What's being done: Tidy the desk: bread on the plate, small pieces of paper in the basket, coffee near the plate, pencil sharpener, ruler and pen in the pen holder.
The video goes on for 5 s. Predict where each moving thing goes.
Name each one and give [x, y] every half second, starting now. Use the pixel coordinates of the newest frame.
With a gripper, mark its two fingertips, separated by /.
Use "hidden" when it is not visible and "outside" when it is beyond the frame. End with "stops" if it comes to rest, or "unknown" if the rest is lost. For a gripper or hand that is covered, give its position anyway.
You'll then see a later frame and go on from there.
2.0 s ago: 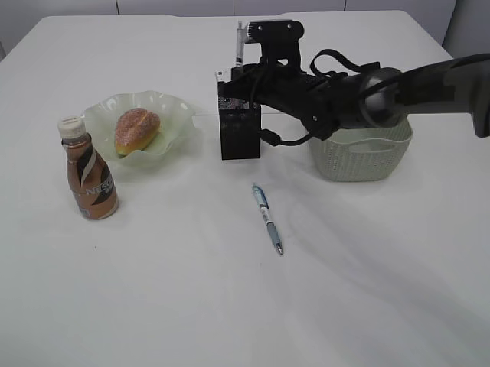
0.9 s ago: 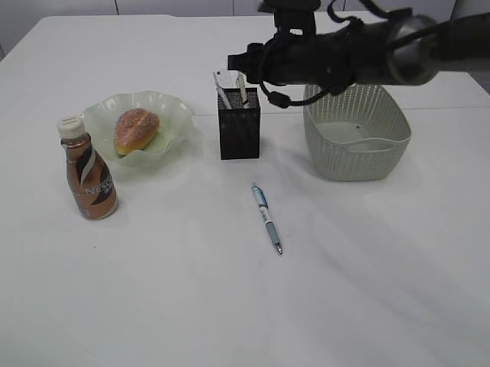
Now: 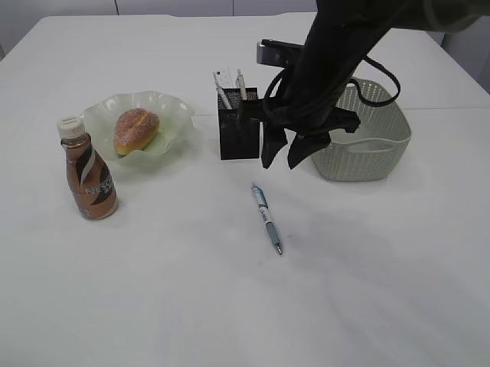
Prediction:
blue and white pen: [267, 219] [267, 219] [267, 219] [267, 219] [267, 219] [267, 219] [267, 219] [269, 218] [269, 211] [262, 189] [253, 161]
robot's right gripper: [264, 162]/[287, 163] [243, 176]/[264, 175] [251, 196]/[271, 192] [253, 210]/[272, 206] [253, 210]/[273, 206] [255, 209]/[275, 205] [257, 215]/[276, 210] [261, 214]/[273, 211] [262, 213]/[267, 212] [255, 183]/[260, 181] [243, 156]/[248, 154]

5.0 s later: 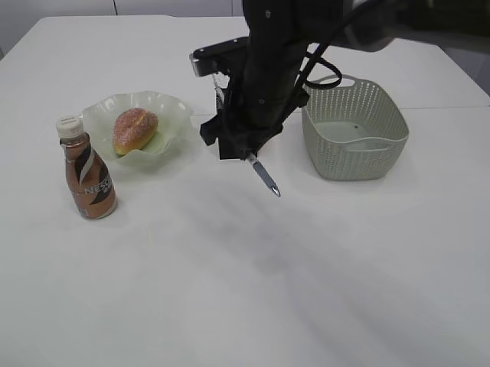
blue and white pen: [252, 159] [232, 69] [260, 12] [246, 35] [238, 51] [237, 58] [237, 66] [238, 80] [237, 110] stops
robot's right gripper: [242, 149]/[247, 147] [226, 66]/[232, 64] [257, 4]/[262, 3] [244, 34]/[249, 34] [234, 56]/[238, 55] [233, 59]/[237, 58] [236, 71]/[241, 70] [234, 76]/[243, 74] [224, 78]/[245, 73] [224, 59]/[248, 59] outside

